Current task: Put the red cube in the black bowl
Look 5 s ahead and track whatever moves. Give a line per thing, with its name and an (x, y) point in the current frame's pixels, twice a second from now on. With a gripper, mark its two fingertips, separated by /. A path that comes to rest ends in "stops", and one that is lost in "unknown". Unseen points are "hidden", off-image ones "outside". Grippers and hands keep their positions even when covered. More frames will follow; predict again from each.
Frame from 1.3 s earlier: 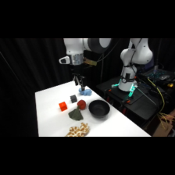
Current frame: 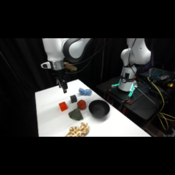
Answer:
red cube: (63, 106) (63, 106) (63, 106) (63, 106) (63, 106) (63, 106) (63, 105) (63, 98) (70, 93) (84, 92) (93, 97)
black robot gripper: (65, 92)/(60, 87) (63, 97)/(60, 91) (62, 101)/(60, 95) (61, 105)/(59, 98) (60, 108)/(59, 102) (62, 110)/(61, 104) (63, 109)/(62, 104) (62, 101)/(62, 97) (70, 95)/(69, 91) (85, 93)/(81, 90) (95, 98)/(91, 94)

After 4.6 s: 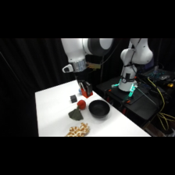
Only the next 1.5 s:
red cube: (87, 92) (95, 98) (98, 102) (97, 109)
black robot gripper: (89, 94)/(85, 90) (97, 99)/(92, 95) (101, 104)/(96, 100) (100, 107)/(93, 102)

